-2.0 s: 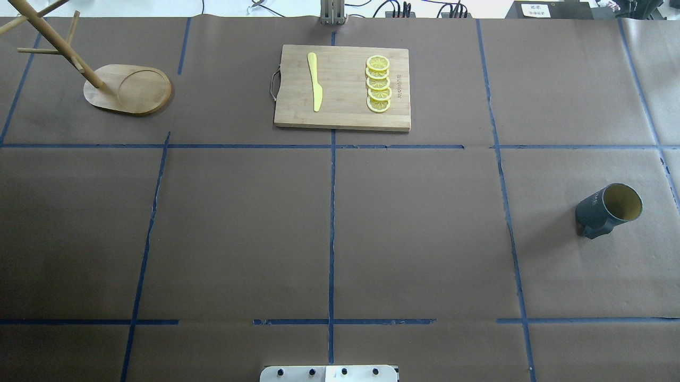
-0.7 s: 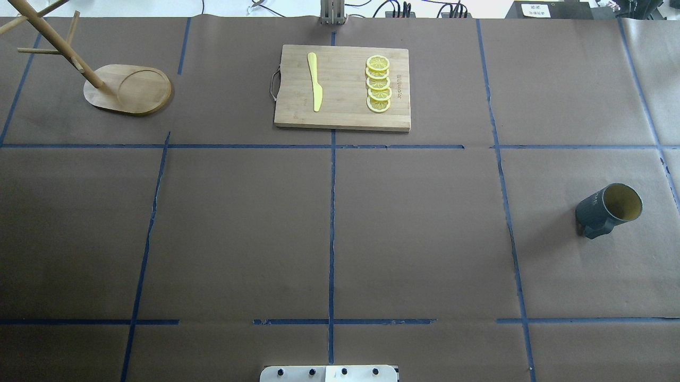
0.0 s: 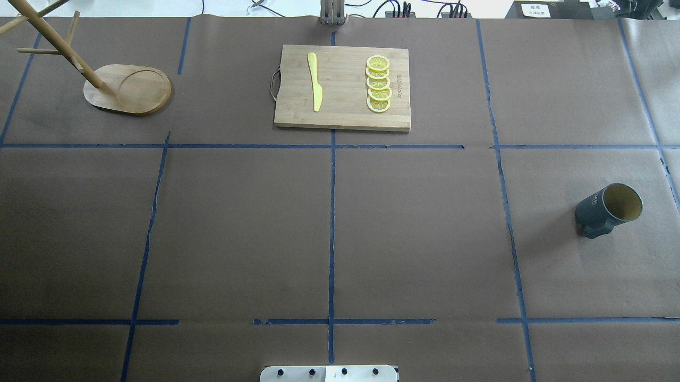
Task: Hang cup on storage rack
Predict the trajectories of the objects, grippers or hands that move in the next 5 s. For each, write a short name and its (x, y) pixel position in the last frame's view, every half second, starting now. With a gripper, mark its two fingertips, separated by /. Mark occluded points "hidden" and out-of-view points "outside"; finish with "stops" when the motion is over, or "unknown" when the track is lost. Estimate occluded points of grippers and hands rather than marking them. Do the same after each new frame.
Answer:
dark teal cup: (609, 209) (609, 209) (609, 209) (609, 209) (609, 209) (609, 209) (601, 206) (542, 197) (446, 189) (353, 191) (337, 195)
robot's right gripper: outside outside outside (634, 189)/(672, 189) (623, 196)/(661, 194) (624, 203)/(648, 202) (631, 204)/(633, 204) (584, 185)/(586, 185) (458, 186)/(460, 186) (374, 189)/(376, 189) (356, 195)/(358, 195)

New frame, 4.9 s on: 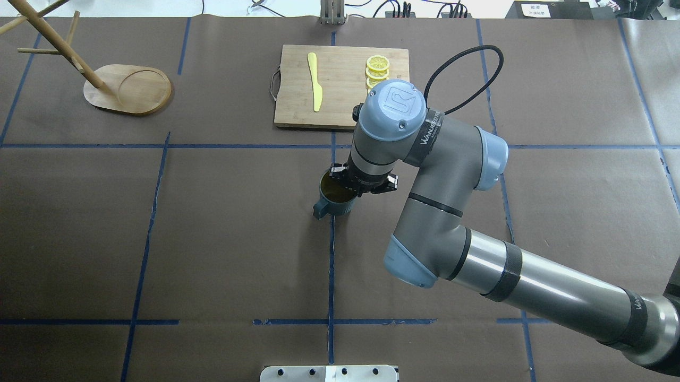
robot's left gripper: outside outside outside outside outside outside/(2, 163) (100, 141)/(126, 163) (192, 143)/(214, 170) (254, 165)/(276, 194) (283, 194)/(306, 223) (297, 208)/(321, 235)
robot's right gripper: (357, 192)/(359, 192) (355, 199)/(357, 199) (345, 197)/(368, 202) (335, 193)/(376, 201) (369, 179)/(412, 187) (458, 161)/(502, 168) (567, 158)/(612, 159) (627, 157)/(672, 157) (676, 156)/outside outside outside

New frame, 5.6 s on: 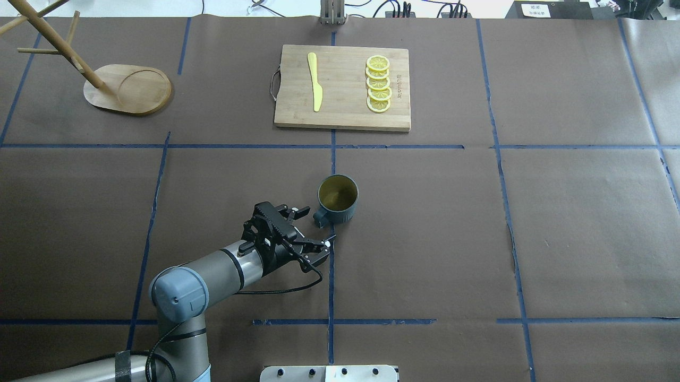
dark teal cup: (337, 199) (337, 199) (337, 199) (336, 199) (331, 194) (301, 160) (271, 126) (241, 92) (184, 66) (136, 40) (116, 15)
robot's left gripper: (309, 212)/(332, 236) (309, 210)/(330, 232) (310, 212)/(328, 229) (316, 216)/(326, 226) (319, 216)/(325, 221) (314, 175)/(321, 180) (287, 142)/(294, 144) (238, 120)/(241, 117) (183, 87)/(183, 80) (137, 55)/(133, 45) (113, 24)/(108, 13)

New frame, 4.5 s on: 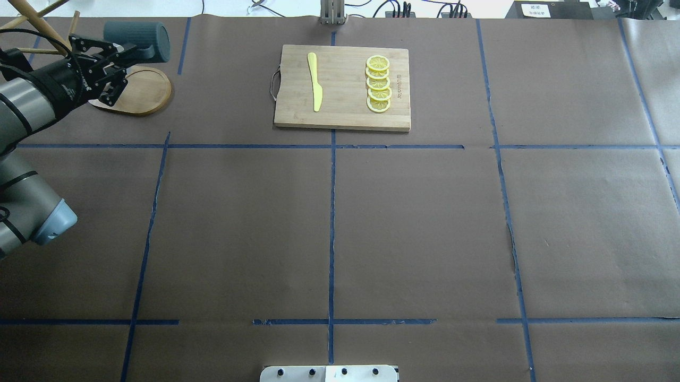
dark teal cup: (137, 42) (117, 17) (103, 9) (91, 3) (83, 6) (79, 12) (77, 15) (76, 17) stops
robot's left gripper: (139, 57)/(136, 48) (115, 27)/(109, 16) (98, 0)/outside outside (79, 5)/outside (77, 13)/(68, 4) (74, 18)/(66, 9) (73, 19)/(65, 10) (71, 22)/(63, 13) (70, 27)/(61, 17) (73, 42)/(45, 9)

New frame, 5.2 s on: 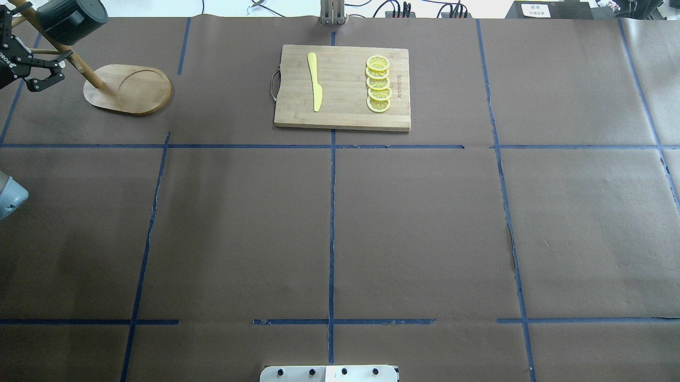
robot's left gripper: (70, 51)/(36, 9) (52, 84)/(39, 48) (6, 102)/(21, 88) outside outside outside outside outside outside outside outside

